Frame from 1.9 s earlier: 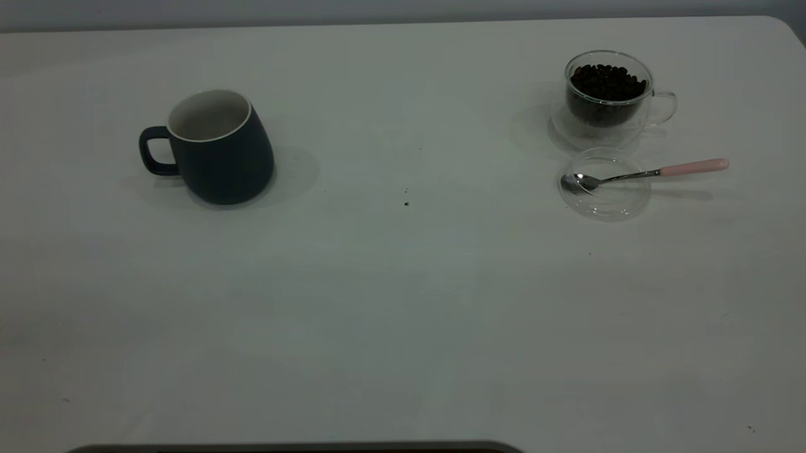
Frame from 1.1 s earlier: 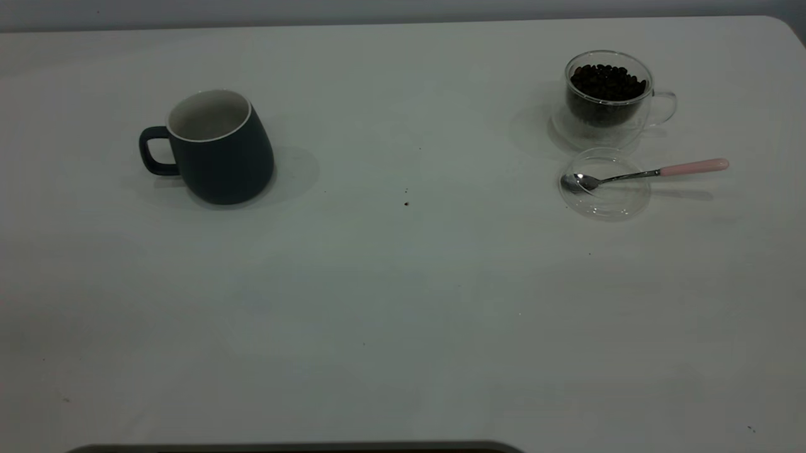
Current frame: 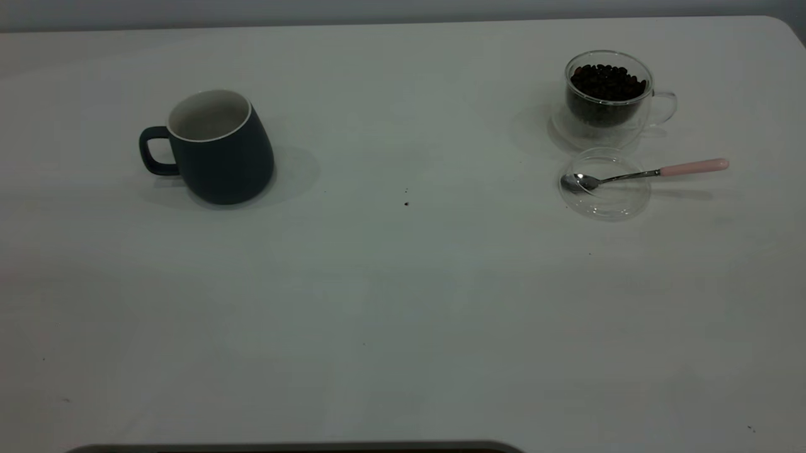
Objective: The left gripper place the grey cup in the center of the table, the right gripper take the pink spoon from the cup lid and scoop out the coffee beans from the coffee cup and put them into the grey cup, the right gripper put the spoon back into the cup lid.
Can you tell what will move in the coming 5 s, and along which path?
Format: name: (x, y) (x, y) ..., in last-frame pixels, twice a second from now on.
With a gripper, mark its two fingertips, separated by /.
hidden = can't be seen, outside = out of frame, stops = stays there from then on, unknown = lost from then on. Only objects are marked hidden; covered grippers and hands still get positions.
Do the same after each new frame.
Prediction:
dark grey mug: (213, 147) (213, 147) (213, 147) (213, 147) (213, 147) (234, 147) (287, 139) (350, 126) (367, 130) stops
robot's left gripper: outside outside (19, 62)/(61, 85) (107, 79)/(113, 117) (142, 128)/(144, 164) (181, 131)/(182, 169) (232, 135)/(233, 173) (306, 95)/(313, 133) (317, 126)/(321, 162) (252, 62)/(264, 100) outside

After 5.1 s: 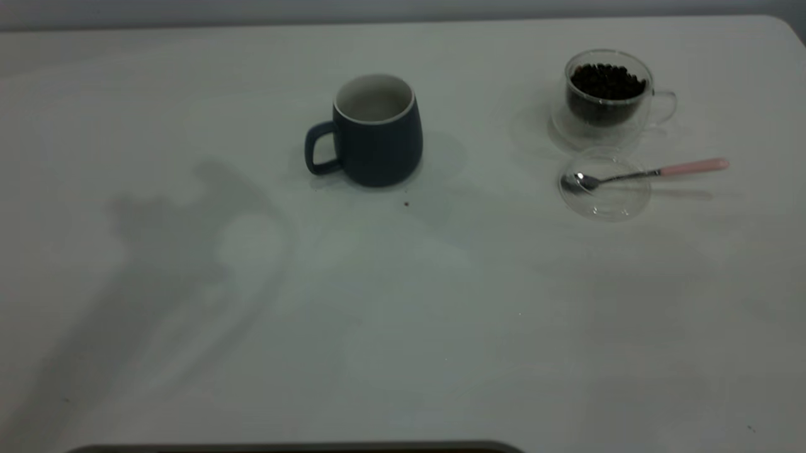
robot's right gripper: outside outside outside outside outside outside outside outside outside outside (780, 71)/outside

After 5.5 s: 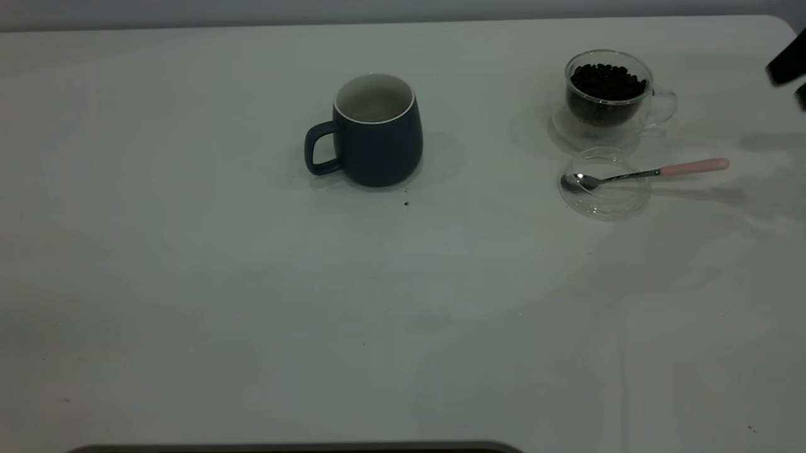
pink-handled spoon: (646, 174) (646, 174) (646, 174) (645, 174) (639, 173) (650, 146) (677, 86) (681, 31) (678, 61) (658, 79) (652, 85)
robot's right gripper: (775, 80)/(802, 104) (721, 139)/(743, 164) (697, 149)/(717, 178) (684, 149)/(700, 179) (669, 158)/(682, 183) (684, 159)/(687, 165) (730, 42)/(732, 48) (726, 24)/(730, 29) (718, 51)/(722, 56) (693, 71)/(697, 75) (686, 83)/(689, 90)

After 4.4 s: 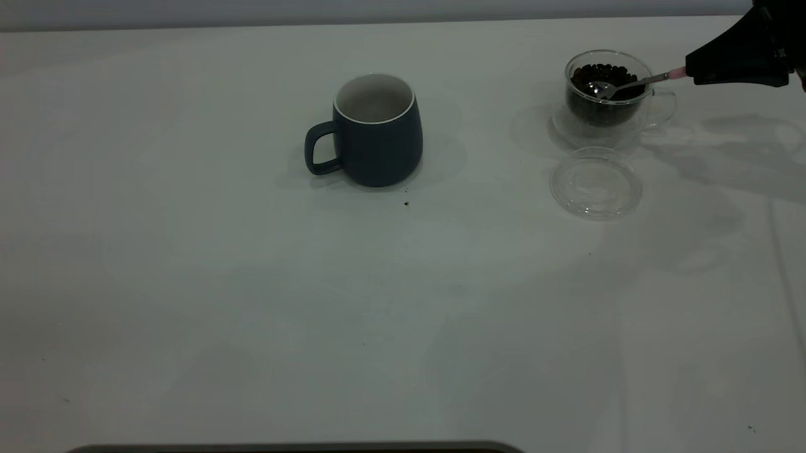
pink-handled spoon: (659, 78) (653, 84) (652, 87) (667, 75) (672, 64) (646, 52) (581, 51) (504, 56) (452, 58) (462, 47) (472, 36)
robot's right gripper: (694, 71)/(697, 75) (686, 83)/(690, 89) (693, 80)/(696, 87) (714, 65)/(716, 72) (724, 63)/(724, 72) (710, 46)/(711, 55) (623, 44)/(624, 53) (537, 39)/(539, 48) (486, 56)/(489, 64) (468, 51)/(472, 56) (480, 31)/(485, 32)

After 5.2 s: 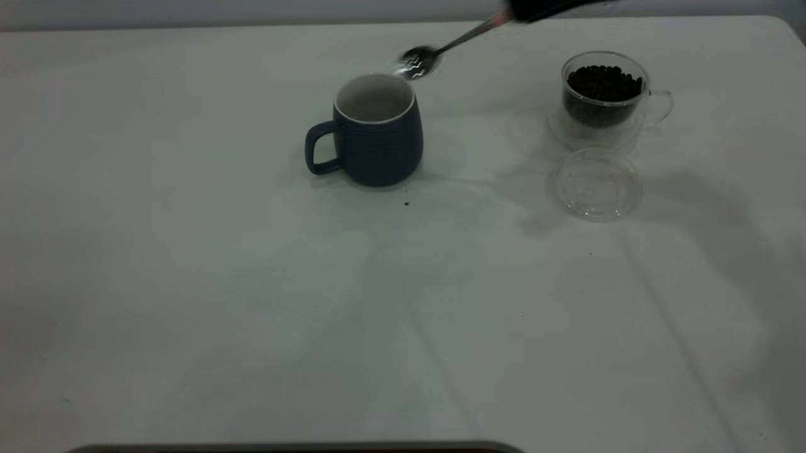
pink-handled spoon: (476, 31) (667, 94) (658, 159) (657, 168) (646, 173) (642, 176) stops
robot's right gripper: (534, 5)/(539, 6) (734, 73)/(738, 77) (706, 137)/(711, 141) (690, 164)/(695, 169) (682, 185)/(692, 195) (679, 172)/(709, 193) (692, 130)/(728, 140) (667, 11)/(717, 38) outside outside outside

